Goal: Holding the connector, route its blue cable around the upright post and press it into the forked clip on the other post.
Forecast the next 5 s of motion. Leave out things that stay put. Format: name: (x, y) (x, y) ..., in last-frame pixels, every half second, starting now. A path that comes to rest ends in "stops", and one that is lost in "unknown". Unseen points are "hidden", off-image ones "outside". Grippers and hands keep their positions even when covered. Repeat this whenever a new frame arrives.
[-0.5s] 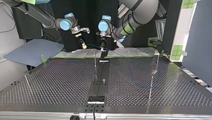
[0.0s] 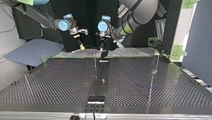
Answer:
blue cable: (129, 68) (128, 68) (127, 68) (126, 69) (125, 69) (124, 69) stops
small cable connector: (83, 49) (81, 50) (79, 51) (77, 52) (76, 53) (75, 54) (73, 54) (71, 56) stops
robot's left gripper: (101, 50) (101, 51) (100, 52) (101, 52) (100, 55) (101, 56) (102, 57) (103, 58) (105, 56) (101, 54) (97, 50)
robot's right gripper: (82, 48) (80, 49) (78, 51) (76, 51) (75, 52) (74, 52) (72, 53) (70, 55) stops

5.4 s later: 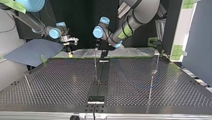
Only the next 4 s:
small cable connector: (71, 56) (71, 56) (71, 56) (72, 56) (72, 56) (72, 56) (72, 56) (70, 56) (66, 57)
robot's left gripper: (96, 49) (96, 49) (97, 49) (96, 49) (96, 49) (100, 50) (103, 49) (106, 46) (112, 41)
robot's right gripper: (71, 55) (71, 55) (71, 55) (71, 55) (71, 55) (71, 55) (72, 54) (69, 54) (66, 56)

